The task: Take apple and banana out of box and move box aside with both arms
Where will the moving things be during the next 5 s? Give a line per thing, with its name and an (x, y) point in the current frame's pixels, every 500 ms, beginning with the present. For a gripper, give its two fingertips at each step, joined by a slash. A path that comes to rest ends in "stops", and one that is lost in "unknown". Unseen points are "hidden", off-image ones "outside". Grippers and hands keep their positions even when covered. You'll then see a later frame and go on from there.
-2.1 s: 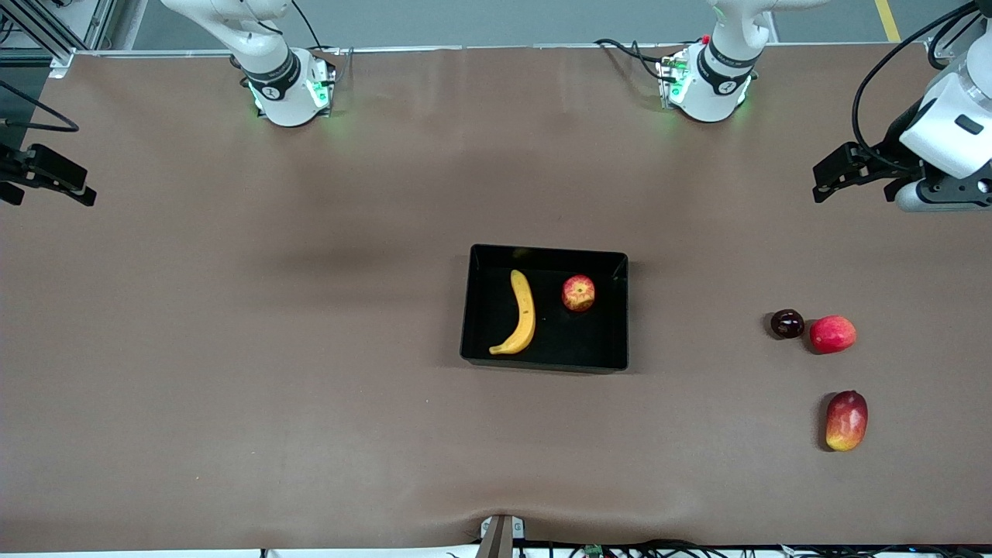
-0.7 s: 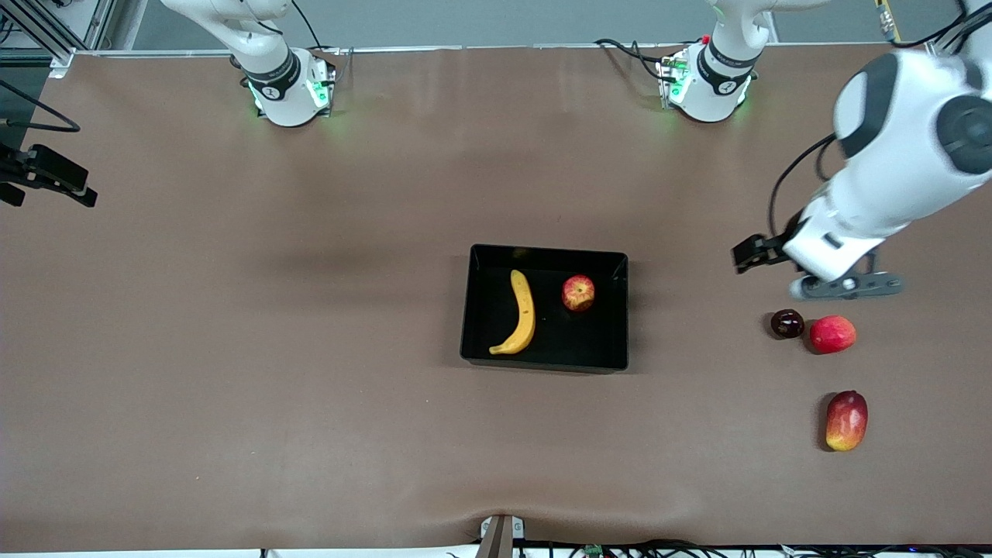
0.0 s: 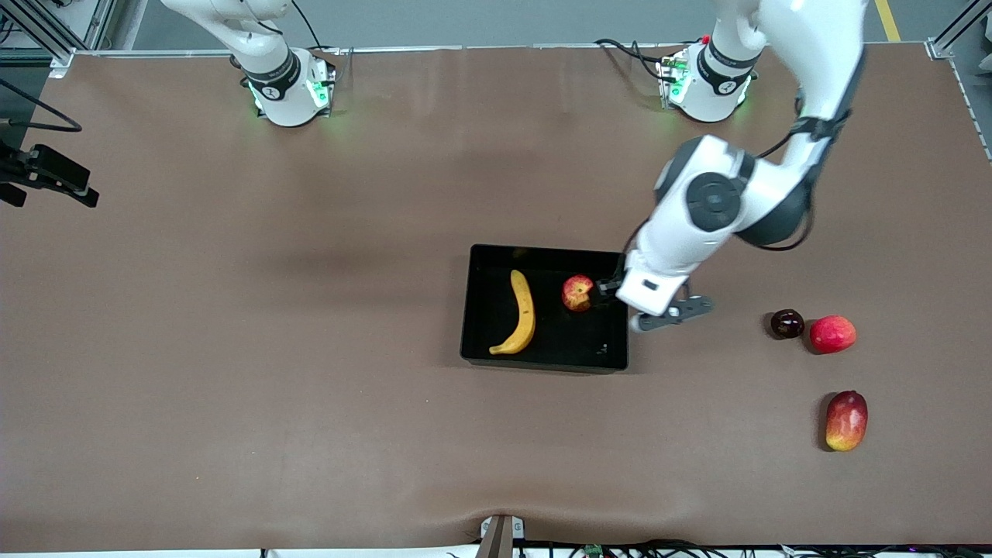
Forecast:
red-yellow apple: (578, 293) hidden hidden hidden hidden (761, 354) (770, 363) (775, 367) (775, 367) hidden hidden
robot's left gripper: (598, 304)/(641, 291) (564, 300)/(604, 286) (561, 301)/(597, 287) (572, 314)/(600, 301) (680, 347)/(711, 332) (751, 363)/(783, 352) (760, 371)/(790, 362) (765, 375)/(796, 365) (755, 374)/(799, 362) (656, 337)/(703, 330) (538, 307)/(584, 308)

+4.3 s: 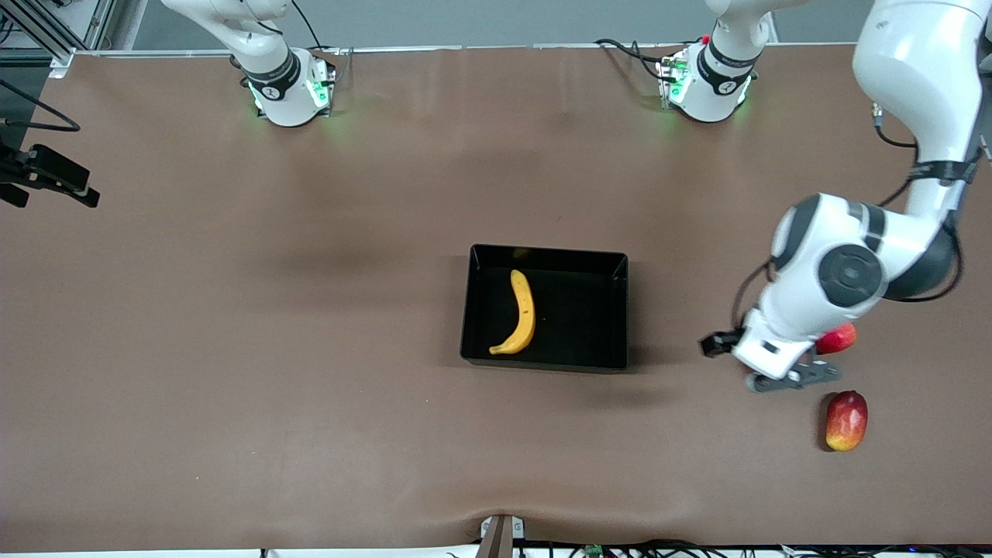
yellow banana: (519, 315) (519, 315) (519, 315) (520, 315) (558, 326) (597, 337) (636, 348) (705, 378) (774, 407) (808, 420) (804, 415)
robot's left gripper: (714, 354)/(762, 345) (581, 314)/(628, 312) (512, 309)/(555, 309) (503, 310)/(535, 310) (511, 319)/(526, 319) (548, 314)/(566, 313) (636, 334)/(655, 332) (742, 366)/(762, 368) (797, 409)/(817, 415) (801, 415)/(819, 421) (806, 415)/(829, 422)
robot's right gripper: (30, 198)/(95, 198) (29, 198)/(95, 198) (30, 199)/(96, 199) (39, 207)/(103, 208) (50, 218)/(112, 219) (68, 230)/(125, 231) (204, 280)/(254, 282) (333, 315)/(381, 315) (416, 320)/(459, 320) (462, 313)/(478, 313) (462, 319)/(465, 319)

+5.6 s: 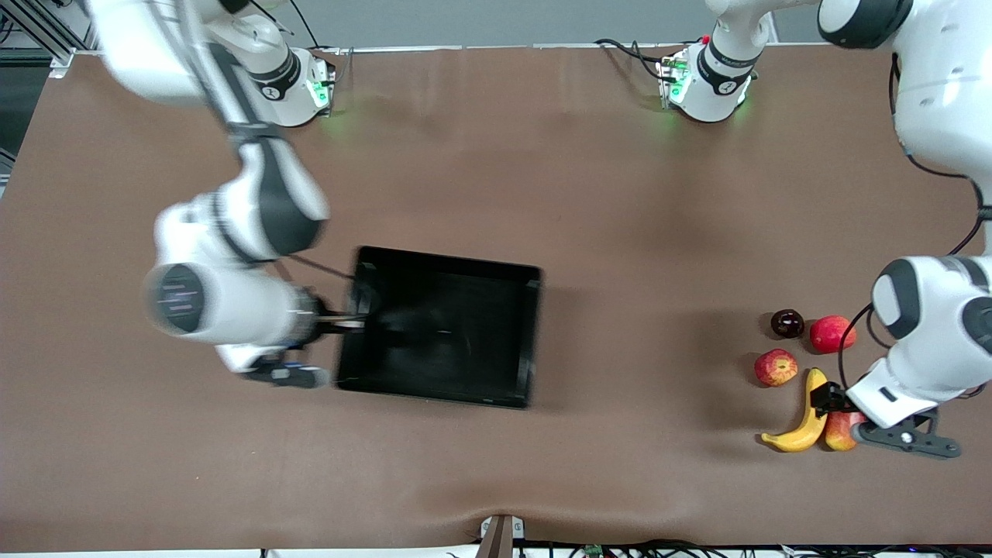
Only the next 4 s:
black box: (440, 327) (269, 329) (203, 310) (210, 308) stops
robot's left gripper: (821, 413)/(876, 424) (871, 386)/(936, 392) (894, 316)/(965, 316) (857, 250)/(928, 252) (860, 209)/(930, 209) (860, 204)/(930, 204) (879, 188)/(951, 186) stops
robot's right gripper: (345, 324)/(348, 324) (181, 322)/(184, 323) (122, 312)/(124, 312) (138, 306)/(144, 306) (79, 325)/(113, 323) (47, 336)/(101, 329) (41, 249)/(102, 251) (50, 181)/(111, 185) (29, 197)/(94, 201)

